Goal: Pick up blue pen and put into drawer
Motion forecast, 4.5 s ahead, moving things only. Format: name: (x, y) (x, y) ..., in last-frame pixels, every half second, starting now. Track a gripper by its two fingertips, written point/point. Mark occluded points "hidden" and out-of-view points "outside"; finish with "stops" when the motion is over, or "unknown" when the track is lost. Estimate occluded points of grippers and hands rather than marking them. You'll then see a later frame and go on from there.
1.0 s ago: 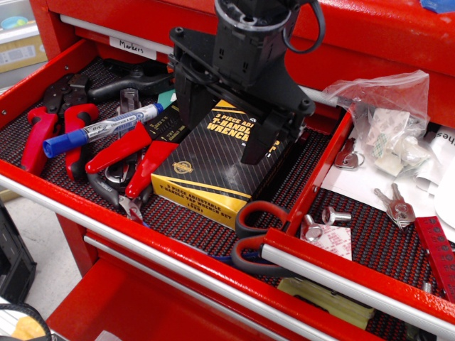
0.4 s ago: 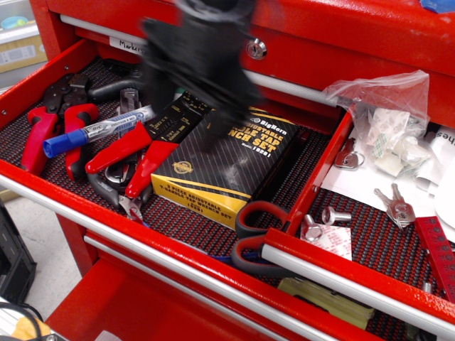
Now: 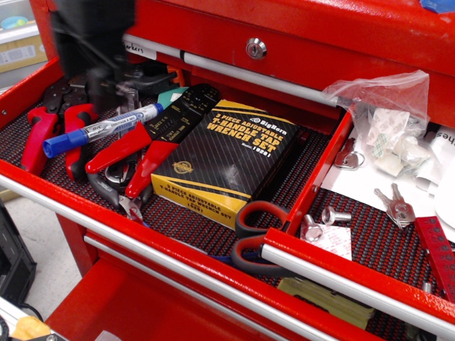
blue and white marker pen: (102, 130) (102, 130) (102, 130) (102, 129) (102, 122) (130, 96) (239, 62) (340, 54) (368, 101) (338, 239)
black robot gripper: (73, 81)/(102, 112) (69, 92)/(94, 122) (74, 109)/(97, 140) (81, 124)/(101, 152) (90, 136)/(97, 147) (113, 106)/(121, 116) (217, 77)/(230, 88) (317, 59)/(338, 74) (368, 41)/(405, 70) (356, 31)/(414, 76)

